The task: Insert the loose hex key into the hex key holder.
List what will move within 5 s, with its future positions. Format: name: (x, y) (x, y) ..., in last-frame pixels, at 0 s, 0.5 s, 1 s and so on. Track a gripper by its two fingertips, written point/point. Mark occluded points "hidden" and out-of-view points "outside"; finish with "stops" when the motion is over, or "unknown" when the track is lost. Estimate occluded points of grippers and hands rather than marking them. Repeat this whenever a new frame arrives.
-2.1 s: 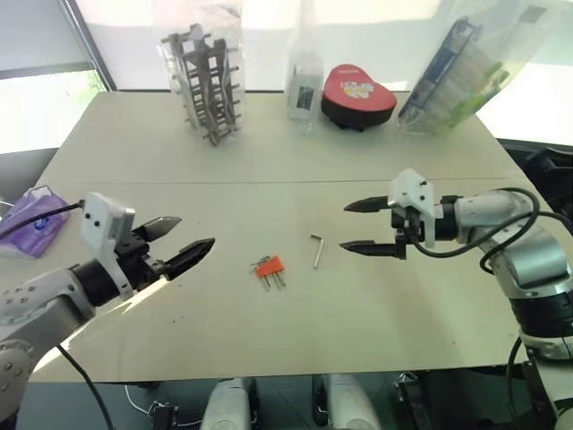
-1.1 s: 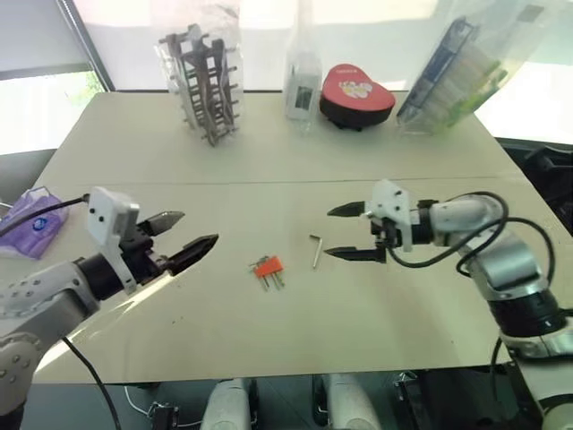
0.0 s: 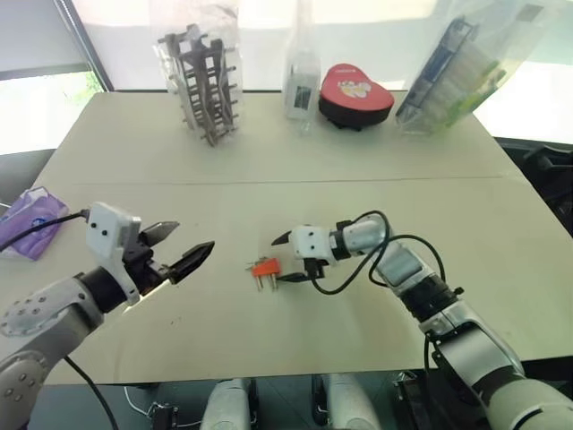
orange hex key holder: (265, 270) (265, 268) (263, 263) (261, 235) (265, 207) (265, 202) (269, 201) (273, 199) (266, 196) (255, 192) (248, 191)
left gripper: (179, 223)/(215, 242) (180, 223)/(215, 242) (186, 213)/(223, 233) (202, 198)/(236, 216) (227, 186)/(256, 205) (246, 189)/(269, 207) (261, 191)/(276, 203) (276, 192)/(284, 198) (271, 190)/(277, 195) (259, 187)/(265, 192) (253, 186)/(258, 191)
right gripper: (271, 245)/(276, 279) (269, 245)/(274, 276) (268, 246)/(272, 268) (268, 222)/(270, 240) (272, 193)/(275, 213) (272, 188)/(275, 208) (277, 186)/(279, 206) (281, 184)/(283, 204) (308, 192)/(291, 208) (348, 205)/(303, 214) (365, 219)/(311, 225)

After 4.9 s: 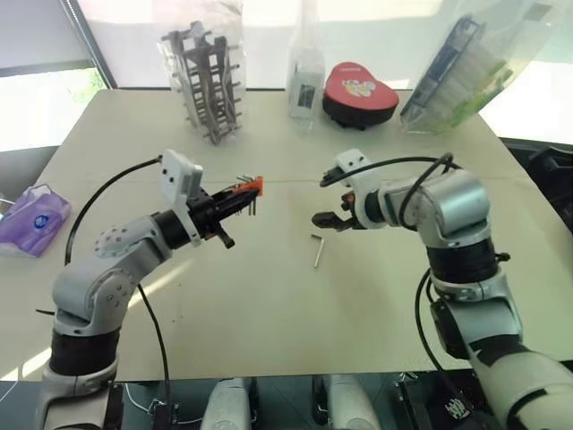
orange hex key holder: (248, 191) (247, 191) (251, 187) (257, 181) (269, 171) (272, 176) (271, 177) (269, 176) (268, 176) (269, 177) (269, 180)
silver hex key: (318, 249) (318, 249) (318, 225) (316, 184) (279, 120) (276, 138) (290, 129) (297, 132) (290, 138) (286, 142) (286, 146)
left gripper: (253, 186)/(259, 191) (252, 186)/(257, 191) (255, 183)/(261, 187) (261, 177)/(267, 181) (274, 168)/(279, 171) (276, 173)/(281, 176) (275, 175)/(280, 177) (273, 174)/(278, 177) (272, 173)/(277, 176) (272, 174)/(278, 177) (272, 177)/(278, 180)
right gripper: (371, 213)/(312, 219) (349, 234)/(309, 240) (328, 215)/(313, 219) (322, 177)/(315, 182) (289, 84)/(285, 91) (279, 106)/(275, 113) (291, 96)/(287, 104) (296, 99)/(294, 107) (288, 105)/(285, 113) (284, 109)/(281, 117) (287, 114)/(284, 122)

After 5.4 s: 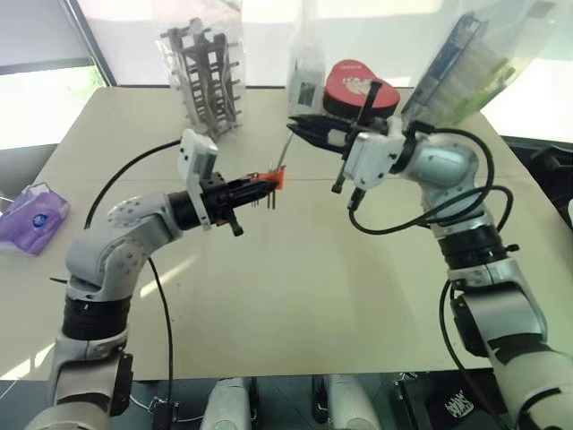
silver hex key: (286, 150) (289, 147) (291, 148) (287, 139) (286, 149) (285, 147) (283, 149) (282, 152) (282, 154) (284, 157) (281, 165)
right gripper: (289, 117)/(286, 125) (292, 116)/(290, 124) (295, 116)/(292, 124) (291, 105)/(288, 113) (290, 114)/(287, 122) (289, 114)/(286, 121) (287, 115)/(284, 123) (285, 120)/(283, 127) (285, 121)/(283, 129) (288, 124)/(286, 132) (280, 136)/(278, 144)

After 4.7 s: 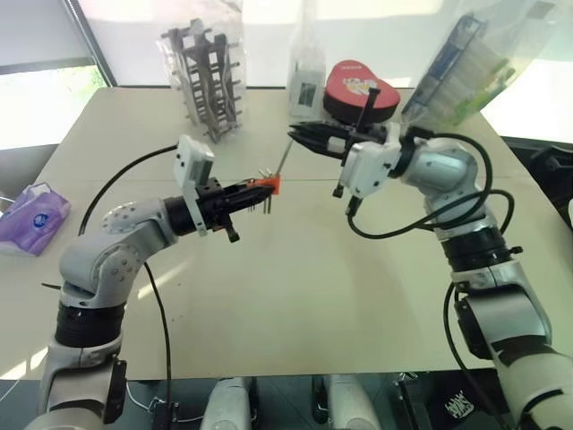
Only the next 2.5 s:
orange hex key holder: (265, 188) (269, 192) (276, 185) (293, 189) (329, 221) (327, 235)
silver hex key: (285, 158) (279, 170) (286, 187) (303, 190) (336, 222) (336, 237)
left gripper: (269, 185)/(275, 188) (272, 189)/(278, 193) (278, 181)/(283, 185) (294, 184)/(300, 188) (328, 216)/(333, 220) (305, 210)/(322, 221)
right gripper: (289, 125)/(287, 133) (273, 142)/(272, 150) (288, 137)/(280, 183) (353, 151)/(327, 196) (383, 183)/(353, 222) (381, 186)/(354, 226)

